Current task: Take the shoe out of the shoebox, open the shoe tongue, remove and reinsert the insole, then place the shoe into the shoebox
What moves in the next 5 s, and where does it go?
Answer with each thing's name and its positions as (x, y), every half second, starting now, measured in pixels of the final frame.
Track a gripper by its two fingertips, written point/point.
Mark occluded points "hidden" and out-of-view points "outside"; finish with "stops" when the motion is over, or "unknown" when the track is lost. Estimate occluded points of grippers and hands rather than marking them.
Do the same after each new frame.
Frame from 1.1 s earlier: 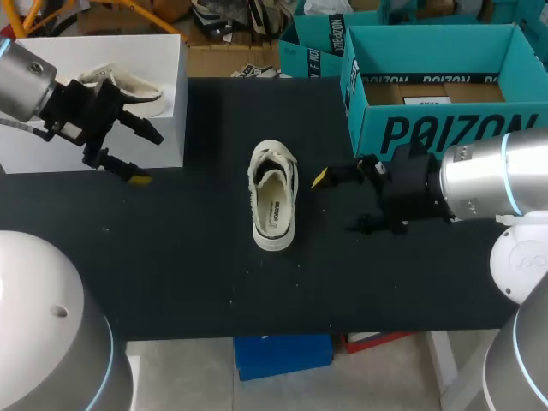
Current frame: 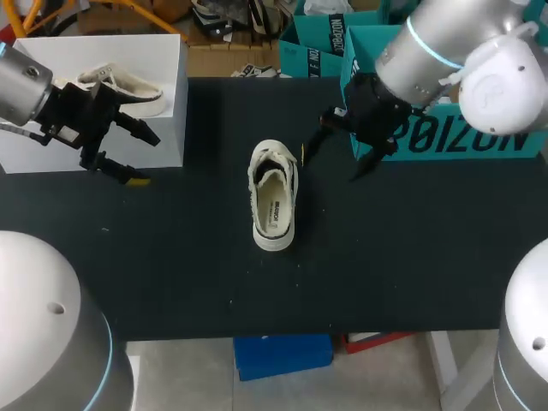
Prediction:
black and cream canvas sneaker: (273, 195) (273, 195) (273, 195) (273, 195) (273, 195) (273, 195) (273, 195) (274, 195) (274, 195) (273, 195) (269, 175)
robot's right gripper: (305, 163)/(346, 178) (298, 161)/(343, 164) (284, 171)/(329, 167) (283, 172)/(327, 168) (283, 176)/(326, 172) (294, 177)/(315, 175) (288, 184)/(309, 182) (285, 191)/(304, 189) (289, 197)/(297, 196) (292, 196)/(293, 196) (287, 185)/(288, 185)

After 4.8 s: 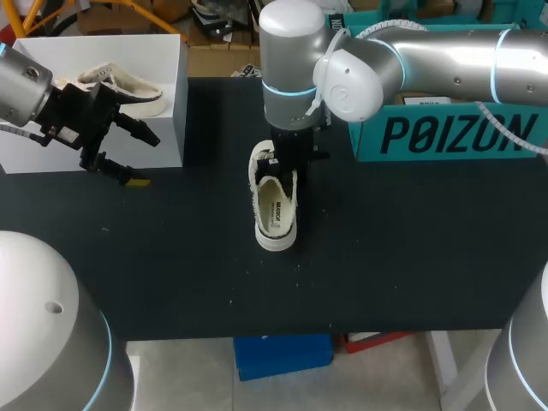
black and cream canvas sneaker: (273, 195) (262, 145) (283, 85) (296, 61) (313, 55) (374, 51) (428, 52) (433, 58) (437, 63) (438, 72) (434, 86)
robot's right gripper: (292, 196)/(293, 196) (281, 140)/(281, 140) (296, 65)/(296, 65) (308, 48)/(308, 47) (309, 40)/(309, 39) (376, 33)/(376, 32) (451, 35)/(451, 34) (456, 42)/(456, 41) (446, 46)/(446, 45) (444, 65)/(444, 64) (437, 85)/(437, 85)

